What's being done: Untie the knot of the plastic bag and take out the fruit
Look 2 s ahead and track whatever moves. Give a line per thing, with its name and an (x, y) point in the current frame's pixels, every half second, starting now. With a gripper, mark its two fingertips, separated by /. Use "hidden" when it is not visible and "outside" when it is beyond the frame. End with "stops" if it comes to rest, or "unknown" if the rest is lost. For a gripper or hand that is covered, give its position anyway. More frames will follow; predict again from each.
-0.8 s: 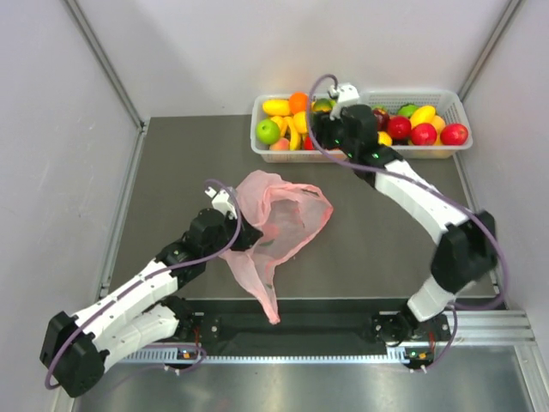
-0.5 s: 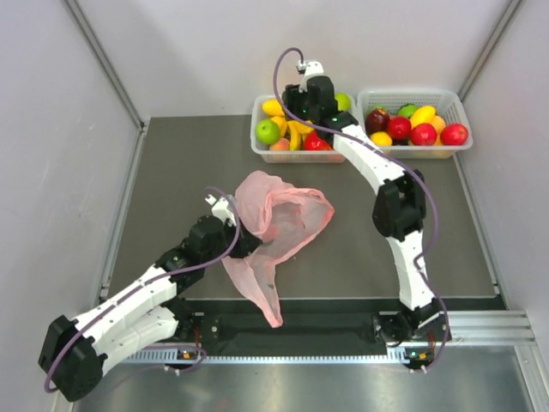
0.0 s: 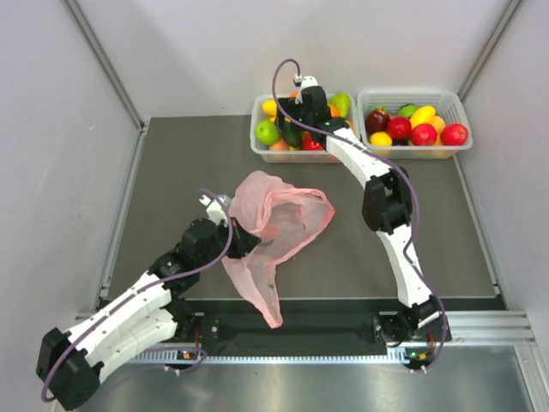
pink plastic bag: (274, 233) (274, 233) (275, 230) (273, 223) (274, 220)
robot's left gripper: (259, 239)/(259, 239) (259, 239)/(259, 239) (259, 231)/(268, 232) (258, 216)/(281, 221) unknown
robot's right gripper: (276, 124)/(300, 120) (290, 114)/(317, 109) (336, 187)/(365, 177) (376, 206)/(408, 193) unknown

